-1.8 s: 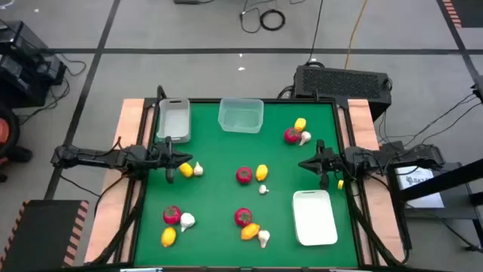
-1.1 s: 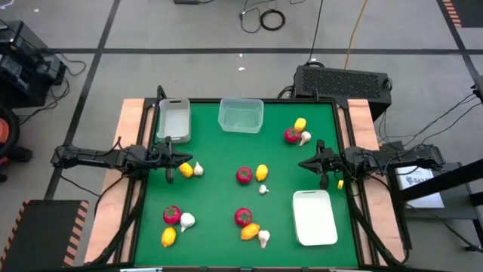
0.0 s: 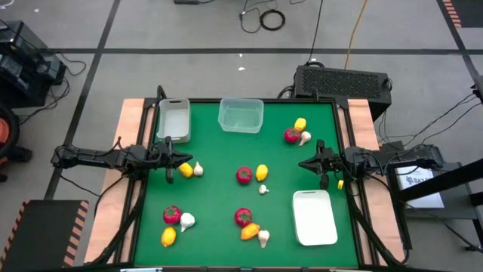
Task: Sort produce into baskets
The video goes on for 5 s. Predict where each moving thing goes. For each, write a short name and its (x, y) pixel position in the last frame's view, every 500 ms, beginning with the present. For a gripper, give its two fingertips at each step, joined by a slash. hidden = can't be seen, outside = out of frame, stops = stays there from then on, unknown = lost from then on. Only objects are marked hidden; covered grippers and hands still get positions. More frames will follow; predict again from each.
robot's left gripper: (193, 158)/(193, 158) (193, 158)/(193, 158) (193, 158)/(193, 158) (193, 157)/(193, 157) (189, 148)/(189, 148) (186, 128)/(186, 128) (189, 124)/(189, 124) (192, 138)/(192, 138) (193, 138)/(194, 151) (188, 138)/(190, 156) (188, 149)/(191, 165)
robot's right gripper: (298, 164)/(298, 164) (298, 164)/(298, 164) (298, 159)/(298, 159) (299, 156)/(299, 156) (299, 151)/(299, 151) (285, 148)/(285, 147) (256, 151)/(256, 147) (239, 168)/(238, 159) (241, 179)/(241, 161) (243, 184)/(243, 165) (243, 183)/(244, 164)

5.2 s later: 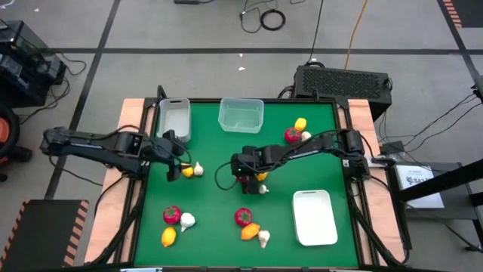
red tomato: (244, 175) (244, 175) (247, 172) (271, 184) hidden hidden hidden (318, 215) stops
robot's left gripper: (189, 149)/(191, 165) (188, 149)/(193, 164) (191, 151)/(195, 165) (196, 149)/(199, 164) (209, 144)/(214, 158) (217, 141)/(223, 153) (219, 146)/(223, 159) (220, 157)/(221, 172) (214, 173)/(214, 187) (203, 184)/(204, 198) (199, 186)/(199, 200)
robot's right gripper: (242, 183)/(243, 164) (243, 182)/(244, 166) (246, 178)/(247, 164) (270, 184)/(275, 169) (303, 206)/(310, 191) (319, 214)/(322, 199) (317, 216)/(323, 198) (304, 217)/(314, 203) (259, 221)/(258, 200) (244, 225)/(241, 204) (237, 230)/(235, 210)

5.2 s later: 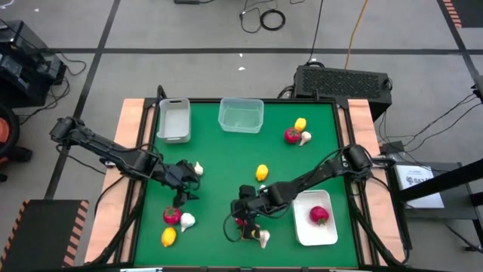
robot's left gripper: (198, 182)/(198, 197) (198, 179)/(199, 194) (198, 178)/(199, 194) (198, 177)/(200, 193) (199, 176)/(200, 192) (203, 169)/(206, 185) (204, 165)/(208, 180) (204, 160)/(209, 175) (206, 155)/(211, 170) (209, 149)/(214, 166) (209, 150)/(214, 166)
robot's right gripper: (238, 228)/(237, 207) (242, 225)/(242, 205) (240, 222)/(241, 203) (241, 220)/(241, 202) (248, 217)/(249, 201) (289, 205)/(294, 190) (298, 213)/(306, 200) (302, 210)/(310, 197) (299, 211)/(309, 194) (287, 177)/(299, 162) (287, 141)/(299, 128)

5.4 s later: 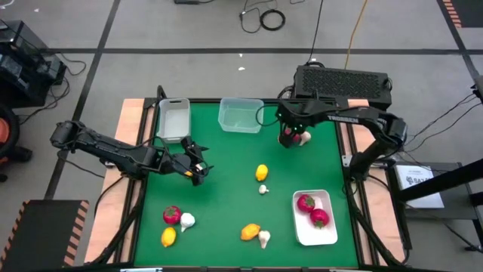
red tomato: (292, 135) (292, 135) (291, 136) (290, 138) (288, 139) (287, 143) (280, 154) (292, 192) hidden hidden hidden
robot's left gripper: (209, 150)/(214, 166) (209, 150)/(214, 166) (209, 149)/(214, 166) (211, 163)/(218, 175) (211, 164)/(218, 174) (210, 162)/(217, 173) (210, 162)/(216, 175) (216, 158)/(219, 174) (220, 154)/(222, 170) stops
robot's right gripper: (286, 139)/(298, 126) (287, 141)/(298, 128) (285, 142)/(297, 131) (284, 146)/(297, 135) (281, 143)/(293, 134) (281, 146)/(292, 138) (273, 157)/(284, 150) (281, 192)/(294, 184) (297, 224)/(313, 221) (301, 229)/(318, 225) (306, 227)/(323, 222)

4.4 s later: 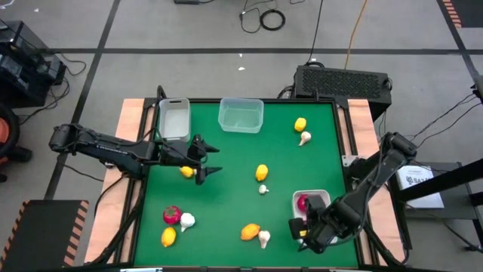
red tomato: (172, 215) (172, 215) (172, 215) (172, 215) (172, 215) (172, 215) (172, 215) (175, 216) (179, 215) (182, 205) (186, 190)
robot's left gripper: (220, 151)/(222, 168) (221, 151)/(223, 167) (220, 151)/(223, 167) (209, 176)/(209, 189) (170, 192)/(171, 207) (157, 186)/(162, 200) (168, 205)/(164, 223) (173, 205)/(170, 223) (179, 205)/(176, 223) (179, 205)/(177, 220) (182, 186)/(183, 200)
robot's right gripper: (300, 230)/(316, 226) (304, 226)/(321, 222) (307, 229)/(328, 223) (294, 221)/(310, 206) (259, 198)/(267, 178) (210, 191)/(211, 171) (190, 199)/(191, 179) (201, 199)/(202, 180) (203, 198)/(204, 179) (203, 196)/(205, 177) (206, 190)/(206, 170)

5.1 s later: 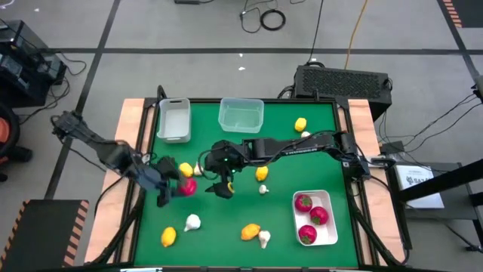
red tomato: (186, 187) (194, 178) (200, 172) (201, 172) (213, 178) (246, 194) (278, 211) (297, 221) hidden hidden hidden
robot's left gripper: (184, 180)/(186, 193) (194, 166)/(196, 179) (198, 167)/(199, 180) (198, 165)/(198, 181) (193, 161)/(192, 177) (190, 152)/(192, 167) (190, 141)/(193, 156) (200, 124)/(203, 138) (205, 127)/(208, 140) stops
robot's right gripper: (206, 190)/(205, 169) (198, 183)/(199, 163) (199, 180)/(200, 163) (201, 180)/(203, 163) (206, 179)/(207, 165) (242, 184)/(243, 171) (278, 209)/(281, 194) (294, 233)/(301, 220) (297, 224)/(307, 213) (298, 220)/(309, 210) (302, 219)/(313, 210)

